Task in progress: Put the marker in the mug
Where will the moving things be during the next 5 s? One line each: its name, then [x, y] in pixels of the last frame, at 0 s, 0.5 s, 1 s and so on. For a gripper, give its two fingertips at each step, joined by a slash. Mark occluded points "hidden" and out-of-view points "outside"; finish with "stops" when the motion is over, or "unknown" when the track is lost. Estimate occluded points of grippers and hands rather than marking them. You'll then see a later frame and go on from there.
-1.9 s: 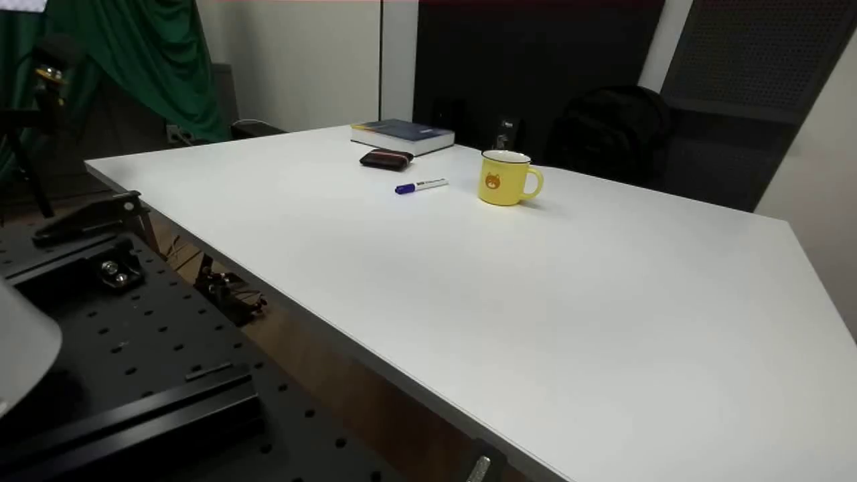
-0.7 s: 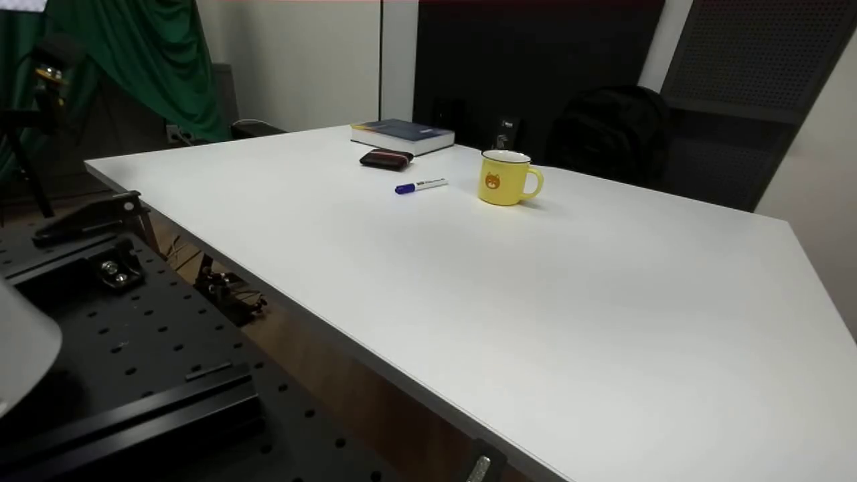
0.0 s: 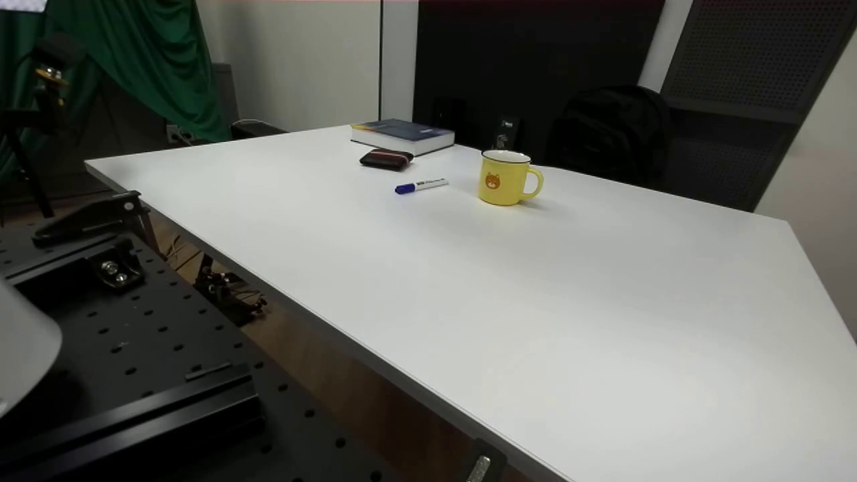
gripper: outside outside [476, 48]/[441, 45] [442, 81]/[421, 73] [422, 99]/[404, 90] [423, 99]/[405, 91] [432, 101]/[412, 94] [435, 114]/[412, 103] [433, 130]/[407, 119] [430, 147]/[404, 136] [430, 154]/[406, 142]

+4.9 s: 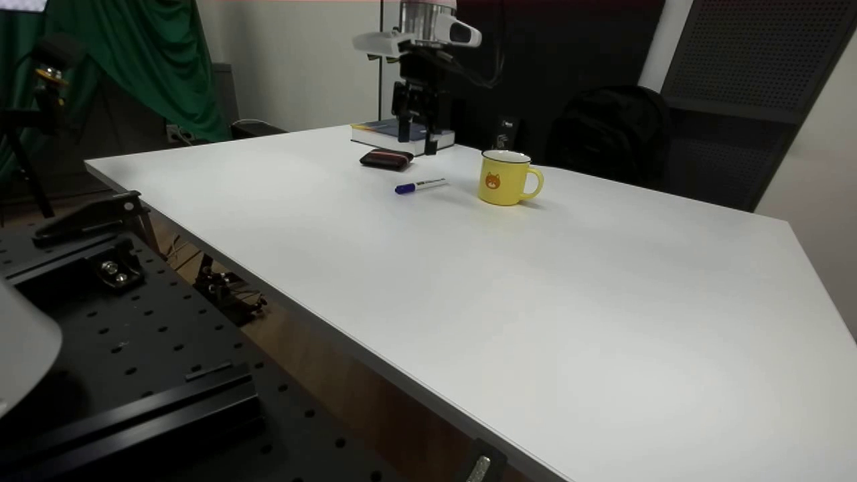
white marker with blue cap: [422, 186] [422, 186] [422, 186] [422, 186] [422, 186] [422, 186] [422, 186] [422, 186] [432, 188] [442, 190] [446, 189]
gripper: [430, 154]/[405, 142] [431, 153]/[405, 141] [426, 155]/[401, 143] [430, 161]/[406, 149] [426, 171]/[403, 158] [424, 179]/[401, 166] [422, 186]/[399, 172] [423, 192]/[400, 177] [421, 199]/[405, 188] [433, 200]/[429, 197] [436, 193]/[432, 191]

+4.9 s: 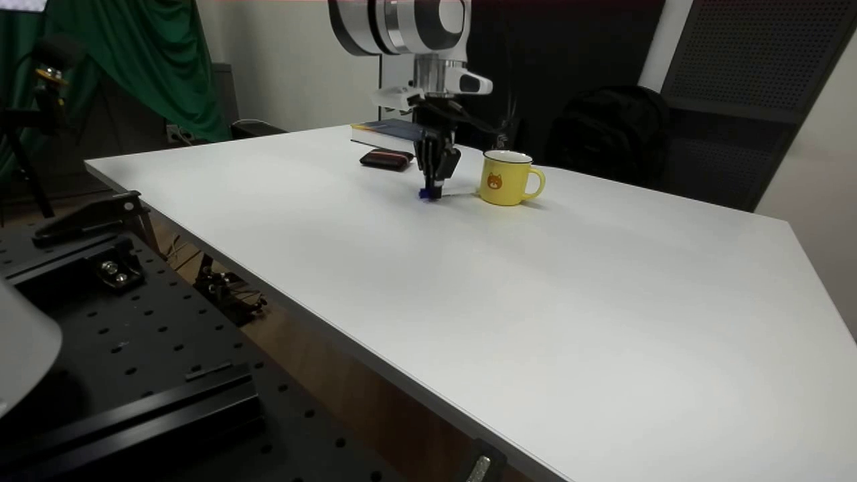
white marker with blue cap: [449, 191] [441, 180] [447, 154] [464, 127] [481, 114] [490, 117] [489, 131] [490, 146] [495, 160] [499, 169] [499, 169]
gripper: [436, 197]/[432, 195] [427, 185]/[424, 183] [434, 156]/[430, 155] [451, 126]/[448, 124] [463, 108]/[462, 106] [474, 108]/[475, 106] [470, 123]/[472, 121] [475, 129]/[477, 126] [476, 132]/[482, 124] [456, 131]/[450, 118] [438, 117]/[417, 107]

